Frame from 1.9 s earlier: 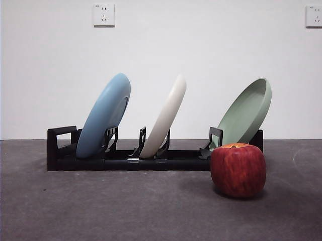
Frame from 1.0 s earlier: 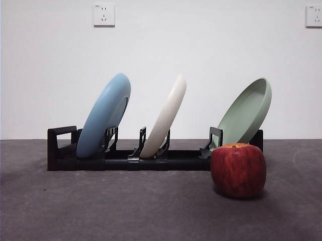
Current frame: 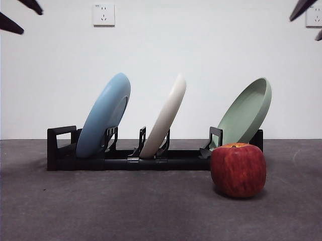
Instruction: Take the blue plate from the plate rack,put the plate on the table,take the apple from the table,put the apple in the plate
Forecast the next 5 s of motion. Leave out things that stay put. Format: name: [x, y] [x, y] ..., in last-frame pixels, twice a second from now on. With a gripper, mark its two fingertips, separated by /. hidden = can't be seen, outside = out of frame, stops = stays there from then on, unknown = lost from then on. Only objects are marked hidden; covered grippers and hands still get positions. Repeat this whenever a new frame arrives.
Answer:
blue plate: [104, 115] [104, 115] [104, 112] [107, 79] hidden [43, 4] [92, 93] [116, 169] [113, 188] stops
left gripper: [23, 33]/[42, 14] [85, 47]/[106, 31] [108, 83]/[130, 75] [121, 54]/[131, 55] outside outside [150, 149]/[156, 155] [143, 180]/[148, 190] [129, 96]/[159, 121] outside outside
right gripper: [290, 21]/[315, 40] [285, 17]/[320, 43] [285, 17]/[321, 43] [286, 18]/[321, 44] [286, 19]/[321, 45] [286, 19]/[321, 45] [287, 19]/[321, 46] [287, 20]/[321, 46] [276, 16]/[315, 47] [220, 52]/[270, 70] [210, 165]/[264, 160]

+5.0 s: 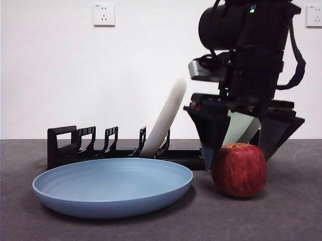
red apple: [238, 170] [243, 167] [147, 85] [114, 158] [114, 167] [109, 168] stops
right gripper: [210, 170]/[264, 164] [217, 174]/[264, 162] [120, 83]/[169, 94] [86, 165]/[140, 158] [90, 149]/[144, 150] [95, 58]/[152, 77] outside outside outside outside outside

